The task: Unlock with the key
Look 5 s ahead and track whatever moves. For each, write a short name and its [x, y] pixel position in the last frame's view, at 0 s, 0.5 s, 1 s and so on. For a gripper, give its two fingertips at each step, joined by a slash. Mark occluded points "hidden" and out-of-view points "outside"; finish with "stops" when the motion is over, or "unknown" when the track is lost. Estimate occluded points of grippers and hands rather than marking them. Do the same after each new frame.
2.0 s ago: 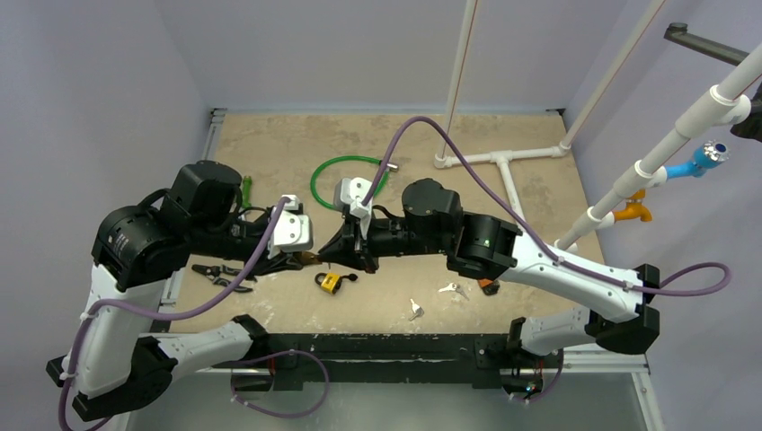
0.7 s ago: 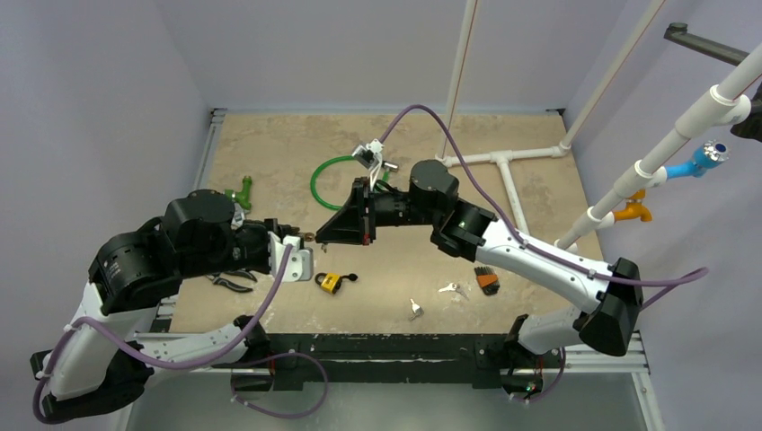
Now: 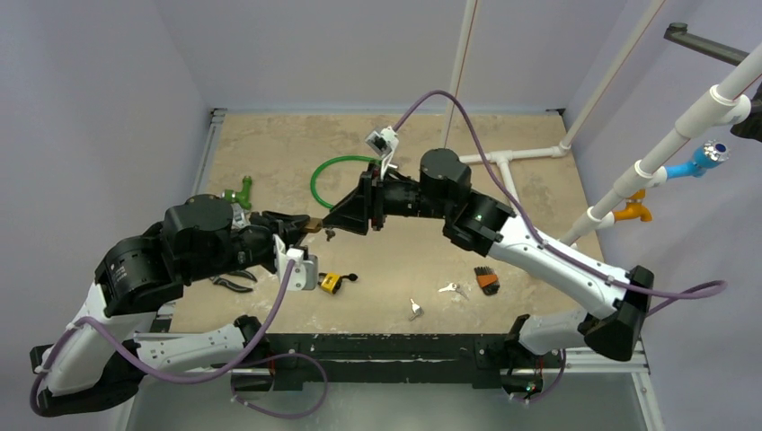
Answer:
brass padlock: [302, 225] [312, 237] [314, 239] [310, 238] [303, 235] [304, 233] [330, 245] [365, 252] [376, 255] stops
silver keys on a ring: [329, 231] [342, 244] [339, 244] [334, 245] [330, 245] [330, 240] [351, 251] [380, 265] [398, 264] [404, 260] [404, 258]
robot's left gripper: [308, 218]/[308, 226] [318, 231]/[318, 238] [319, 233]/[319, 241] [317, 234]/[316, 241] [308, 230]/[308, 237] [306, 227]/[305, 235] [329, 234]/[328, 241] [368, 250]/[367, 256] [383, 253]/[383, 258] [385, 241]/[388, 262] [381, 227]/[386, 250]
robot's right gripper: [325, 219]/[330, 211] [344, 243]/[347, 227] [337, 246]/[339, 237] [331, 239]/[332, 238] [324, 236]/[325, 235] [322, 233]/[322, 232] [366, 233]/[386, 211] [418, 268]/[443, 266] [418, 291]/[439, 290] [411, 300]/[425, 298] [416, 289]/[436, 291]

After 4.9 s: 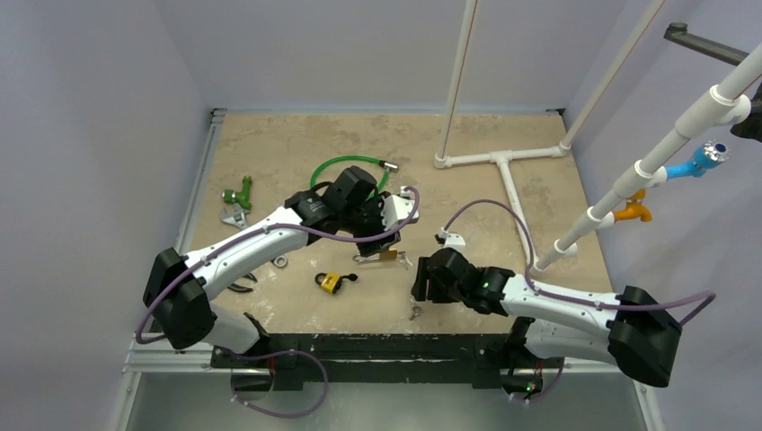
silver keys on a ring: hidden [452, 289] [452, 289] [452, 289] [452, 293] [452, 296] [452, 297] [452, 299] [450, 300] [442, 300] [430, 293]
robot's left gripper: [382, 227]/[387, 249] [379, 229]/[382, 252] [376, 233]/[379, 256] [376, 234]/[379, 256] [376, 235]/[379, 257] [376, 236]/[379, 257] [376, 237]/[379, 257] [376, 237]/[379, 257] [377, 238]/[380, 259] [377, 240]/[380, 259] [384, 254]/[386, 271]
robot's right gripper: [413, 291]/[432, 291] [445, 279]/[465, 287] [448, 271]/[462, 277] [443, 276]/[459, 283] [448, 282]/[455, 285] [450, 287]/[452, 288] [446, 285]/[455, 287] [446, 291]/[453, 292] [447, 295]/[454, 296] [448, 298]/[449, 298] [432, 288]/[433, 288]

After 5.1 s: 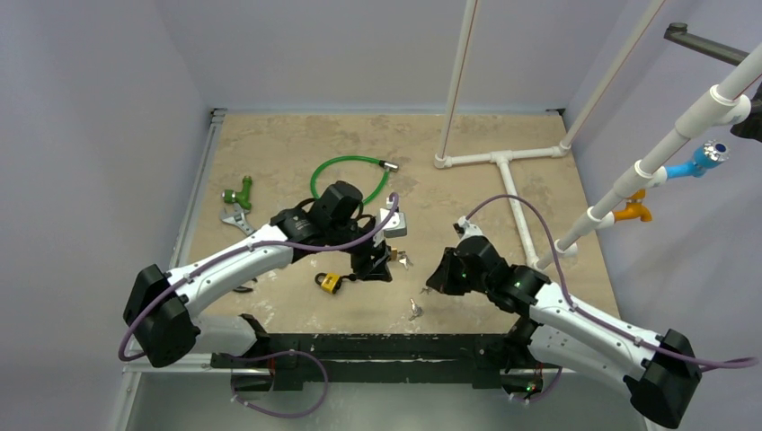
silver keys on a ring: [426, 289] [412, 269] [410, 262] [408, 262] [406, 262] [404, 263] [401, 267] [399, 272] [404, 295] [407, 306] [407, 306]
robot's left gripper: [389, 259]/[391, 277] [410, 268]/[410, 289] [409, 278]/[409, 287] [407, 276]/[406, 283] [401, 265]/[402, 278] [404, 267]/[405, 275] [404, 270]/[404, 271] [395, 269]/[395, 271] [364, 245]/[368, 254] [371, 239]/[375, 251] [386, 240]/[387, 257]
robot's right gripper: [428, 282]/[429, 282] [413, 260]/[414, 260] [409, 253]/[410, 253] [409, 253]/[410, 252] [408, 253]/[408, 253] [405, 253]/[406, 253] [403, 260]/[403, 260] [401, 264]/[402, 264] [391, 297]/[400, 296] [391, 254]/[407, 251] [409, 259]/[426, 257]

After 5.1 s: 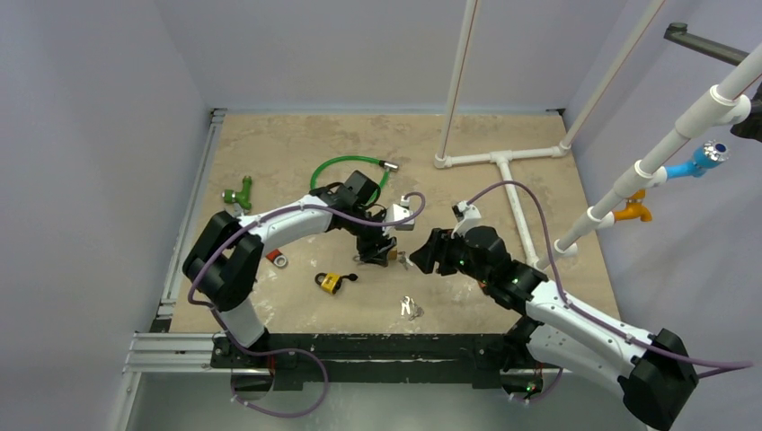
brass padlock: [377, 256] [381, 254] [369, 253] [360, 253] [357, 255] [362, 254] [364, 249] [362, 244] stops
silver keys on a ring: [404, 258] [407, 261] [395, 263] [386, 265] [382, 265] [388, 263] [389, 254] [385, 247] [385, 254] [383, 257] [401, 266]
robot's left gripper: [386, 247]/[387, 264] [392, 250]/[392, 254] [374, 247]/[373, 251] [370, 252]/[368, 257] [369, 253]/[367, 257] [371, 250]/[369, 255] [376, 244]/[375, 248] [367, 241]/[366, 245] [370, 245]/[369, 249] [366, 247]/[364, 252] [356, 249]/[355, 254]
robot's right gripper: [411, 256]/[427, 254] [418, 249]/[434, 247] [408, 255]/[418, 250] [388, 249]/[396, 238] [377, 267]/[381, 259] [383, 257]/[383, 256] [401, 258]/[402, 257] [396, 267]/[409, 256] [380, 263]/[392, 249] [378, 256]/[379, 255] [398, 250]/[399, 249]

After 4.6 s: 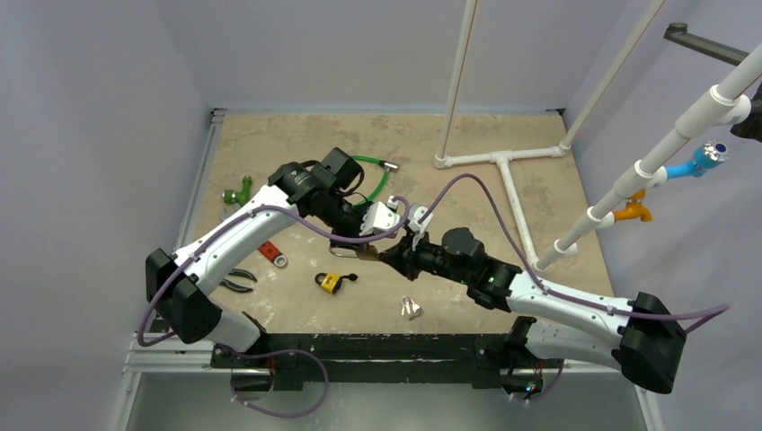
brass padlock: [357, 251] [357, 243] [354, 249] [353, 252] [356, 259] [358, 268] [360, 276] stops
silver keys on a ring: [382, 257] [408, 270] [426, 282] [433, 287] hidden hidden hidden hidden [433, 287] stops
silver keys on a ring: [407, 306] [407, 306] [407, 306] [407, 306] [405, 306] [402, 306] [399, 306] hidden hidden hidden [361, 269]
robot's left gripper: [366, 247]/[365, 251] [355, 246]/[354, 251] [361, 242]/[361, 246] [363, 249]/[363, 253] [368, 239]/[368, 262] [360, 223]/[362, 250] [340, 224]/[340, 257] [349, 259]/[350, 290] [374, 252]/[374, 280] [371, 270]/[371, 272] [364, 274]/[364, 276]
robot's right gripper: [380, 256]/[381, 254] [400, 253]/[401, 252] [420, 277]/[425, 276] [420, 274]/[437, 273] [399, 300]/[412, 293] [393, 305]/[403, 299] [396, 301]/[397, 301] [384, 272]/[385, 271] [374, 257]/[375, 257] [365, 260]/[366, 259] [365, 264]/[366, 263]

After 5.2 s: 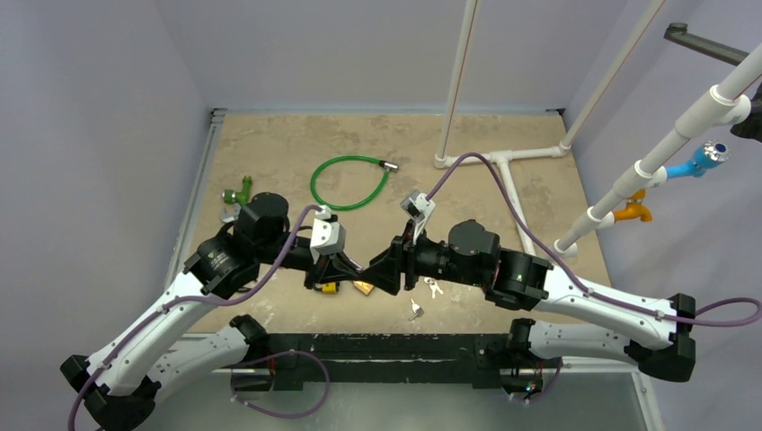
robot's left gripper: [361, 274]/[360, 276] [358, 279]/[358, 281] [356, 275]/[354, 287] [354, 276]/[352, 288] [355, 281]/[354, 283] [357, 284]/[356, 286] [352, 278]/[352, 280] [347, 274]/[347, 276] stops
robot's right gripper: [360, 274]/[369, 263] [353, 275]/[358, 267] [361, 273]/[362, 272] [365, 272]/[365, 271] [361, 273]/[361, 272] [359, 272]/[359, 271] [359, 273]/[360, 272] [361, 281]/[364, 273] [358, 277]/[367, 256] [355, 289]/[361, 274] [349, 288]/[351, 282]

